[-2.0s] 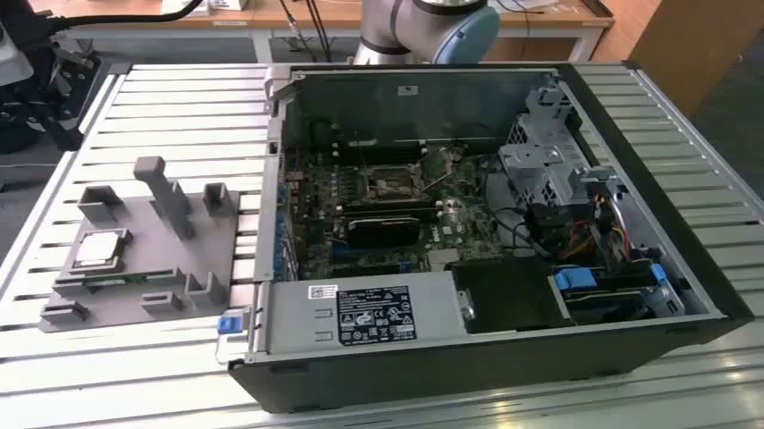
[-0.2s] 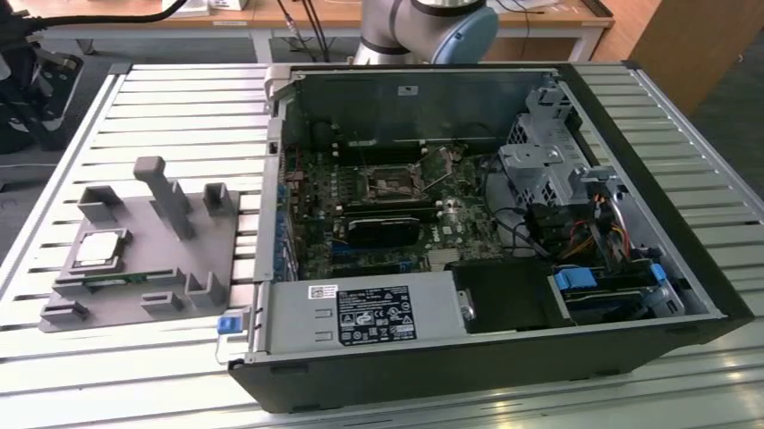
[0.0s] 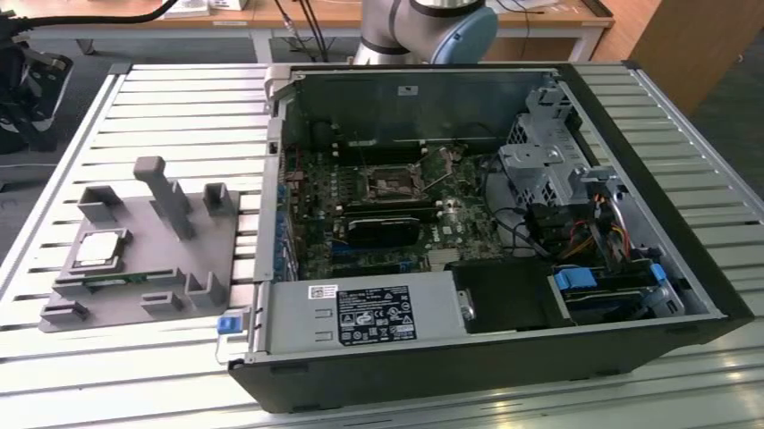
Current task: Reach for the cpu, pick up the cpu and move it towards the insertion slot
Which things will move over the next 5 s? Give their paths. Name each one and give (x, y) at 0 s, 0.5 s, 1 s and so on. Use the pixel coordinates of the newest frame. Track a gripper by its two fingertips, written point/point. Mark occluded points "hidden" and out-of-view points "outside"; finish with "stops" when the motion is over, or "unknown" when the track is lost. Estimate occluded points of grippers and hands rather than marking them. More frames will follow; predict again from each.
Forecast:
gripper: (53, 141)/(52, 141) (34, 142)/(33, 142) (36, 144)/(31, 144) (49, 150)/(21, 151) (60, 155)/(15, 157) (73, 158)/(7, 161) (83, 160)/(2, 165) (88, 166)/(6, 171) (92, 172)/(11, 177) (93, 181)/(18, 186) (96, 188)/(25, 192)

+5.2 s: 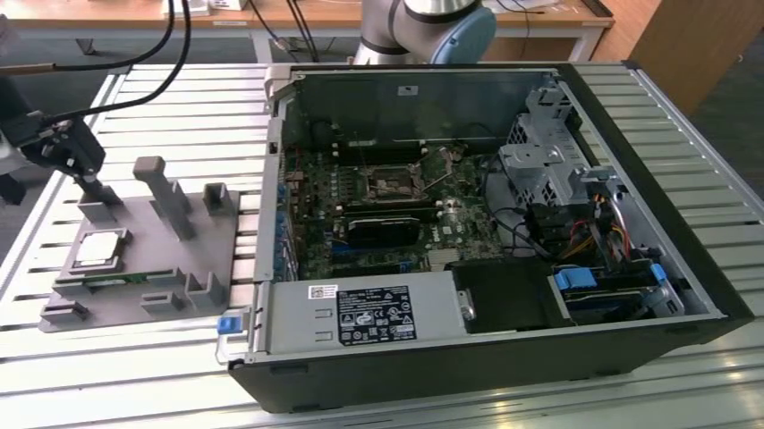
gripper: (98, 190)/(27, 195) (99, 196)/(37, 201) (103, 201)/(42, 206) (107, 206)/(46, 211) (109, 210)/(50, 216) (111, 215)/(52, 220) (112, 219)/(53, 224) (113, 222)/(56, 228) (116, 226)/(59, 232) (119, 230)/(63, 236) (122, 234)/(67, 239)

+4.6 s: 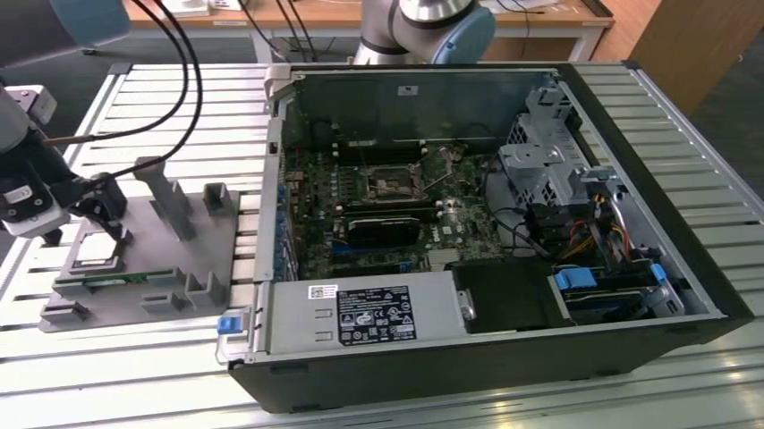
gripper: (119, 231)/(64, 237) (122, 234)/(67, 240) (124, 237)/(70, 242) (125, 238)/(71, 243) (126, 240)/(73, 245) (127, 242)/(74, 247) (125, 244)/(78, 249) stops

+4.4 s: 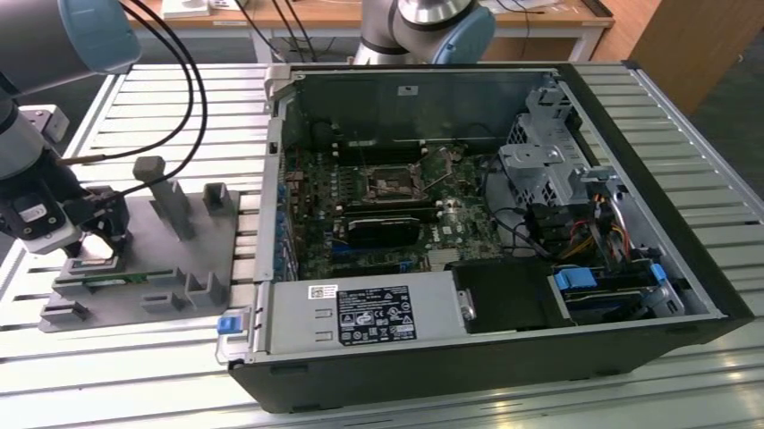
silver square CPU: (98, 248) (97, 247) (96, 246) (96, 246) (94, 244) (93, 243) (91, 242) (88, 239) stops
gripper: (122, 245)/(82, 249) (122, 245)/(82, 248) (120, 245)/(84, 248) (119, 244)/(84, 248) (117, 241)/(81, 245) (117, 241)/(80, 245) (115, 240)/(79, 243) (113, 237)/(76, 240) stops

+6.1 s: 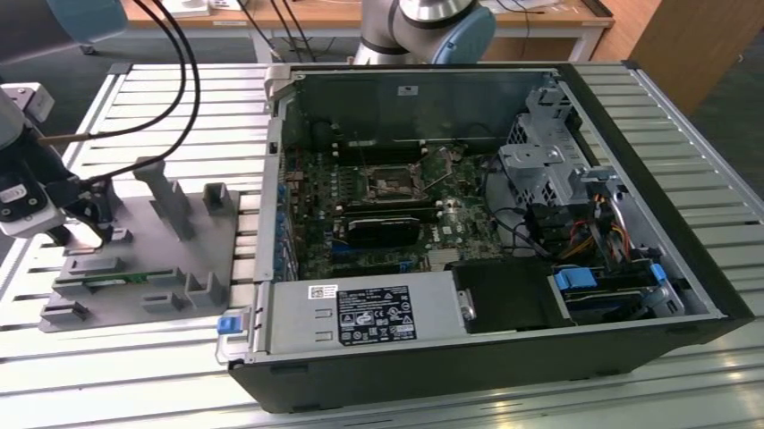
silver square CPU: (84, 236) (83, 235) (82, 235) (81, 234) (81, 233) (80, 232) (79, 232) (78, 231) (77, 230) (74, 227) (71, 224)
gripper: (110, 233)/(72, 237) (109, 233)/(72, 236) (109, 232)/(71, 236) (108, 232)/(71, 235) (108, 231)/(70, 234) (107, 230)/(69, 234) (107, 230)/(69, 233) (106, 229)/(68, 232) (105, 227)/(66, 231) (103, 225)/(64, 228) (100, 222)/(61, 225)

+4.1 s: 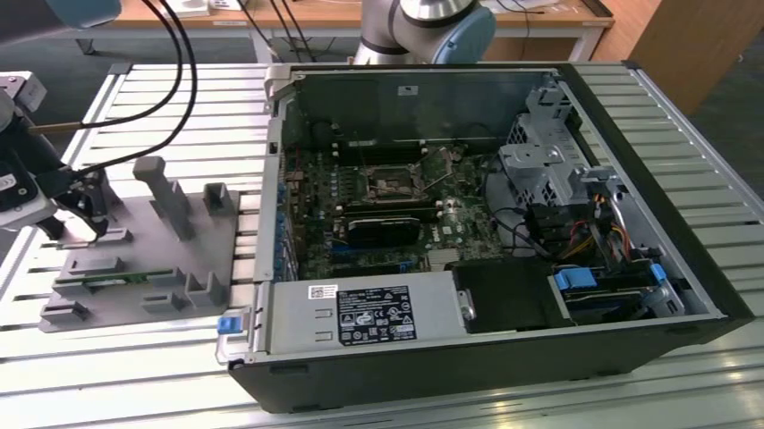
silver square CPU: (76, 230) (73, 227) (70, 223) (67, 220) (63, 216) (57, 210) (49, 201) (39, 191) (27, 178) (14, 165) (6, 151)
gripper: (104, 227)/(66, 230) (102, 225)/(64, 228) (99, 221)/(60, 225) (96, 217)/(56, 221) (92, 213)/(52, 216) (87, 207)/(46, 210) (79, 197)/(37, 201) (70, 186)/(27, 190) (60, 174)/(14, 177) (48, 159)/outside (35, 144)/outside

